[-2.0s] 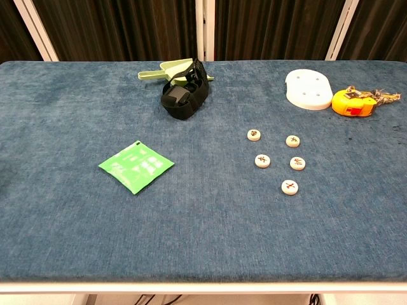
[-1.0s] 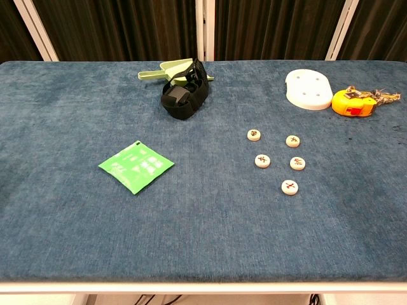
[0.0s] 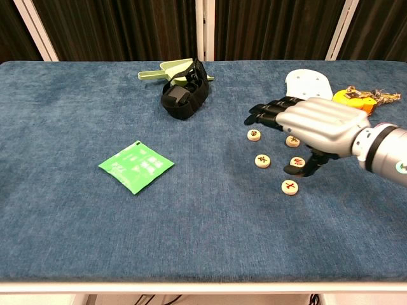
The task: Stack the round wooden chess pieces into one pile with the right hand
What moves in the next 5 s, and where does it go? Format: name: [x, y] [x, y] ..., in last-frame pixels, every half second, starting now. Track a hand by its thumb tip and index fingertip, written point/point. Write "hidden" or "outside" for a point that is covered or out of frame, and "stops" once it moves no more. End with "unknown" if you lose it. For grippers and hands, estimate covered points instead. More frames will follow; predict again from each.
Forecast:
round wooden chess piece with black character: [263, 161] [263, 161] [263, 161] [265, 155] [291, 152] [300, 156] [300, 159] stops
right robot hand, silver with black fingers: [286, 169]/[246, 123] [275, 168]/[252, 142] [270, 168]/[257, 153] [272, 162]/[260, 148] [299, 159]/[286, 145] [307, 163]/[295, 150] [307, 165]/[295, 153] [308, 166]/[284, 145] [302, 161]/[275, 137] [302, 192]/[272, 168] [297, 195]/[281, 181]

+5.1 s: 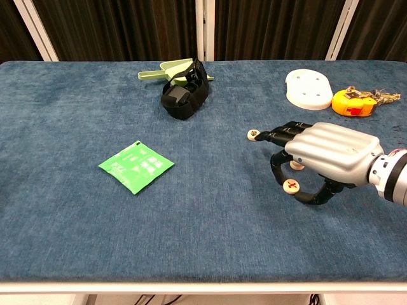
round wooden chess piece with red character: [291, 186] [296, 164] [308, 150] [303, 154] stops
right robot hand, silver with black fingers: [296, 195]/[283, 184] [302, 174]/[288, 160] [313, 160]/[300, 146] [308, 163]/[295, 150] [307, 164]/[293, 151] [306, 159]/[288, 141] [292, 136]/[273, 116] [273, 135]/[256, 115] [266, 141]/[251, 123] [262, 143]/[251, 129] [263, 141]/[252, 130]

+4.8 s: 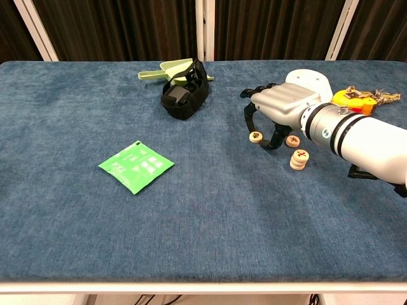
round wooden chess piece with black character: [256, 137] [256, 133] [282, 119] [296, 138] [303, 148] [303, 151] stops
right robot hand, silver with black fingers: [262, 143]/[252, 132] [263, 139]/[252, 128] [289, 125]/[277, 112] [304, 144]/[291, 132] [310, 154]/[298, 142] [311, 157]/[299, 145] [311, 158]/[298, 146] [312, 159]/[295, 144] [315, 141]/[294, 120] [310, 140]/[289, 118] [308, 146]/[288, 128]

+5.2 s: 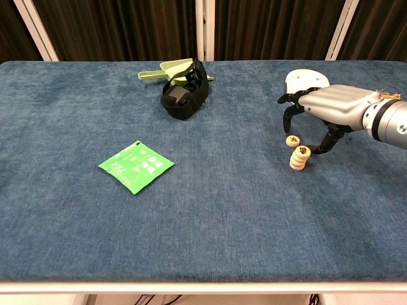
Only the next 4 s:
round wooden chess piece with black character: [293, 141] [295, 142] [301, 141] [305, 134] [306, 128] [307, 144] [306, 146] stops
right robot hand, silver with black fingers: [307, 149]/[287, 132] [307, 150]/[289, 138] [307, 147]/[294, 139] [309, 141]/[298, 131] [311, 135]/[298, 125] [312, 152]/[299, 141] [311, 154]/[297, 143] [310, 155]/[295, 143] [310, 151]/[286, 134]

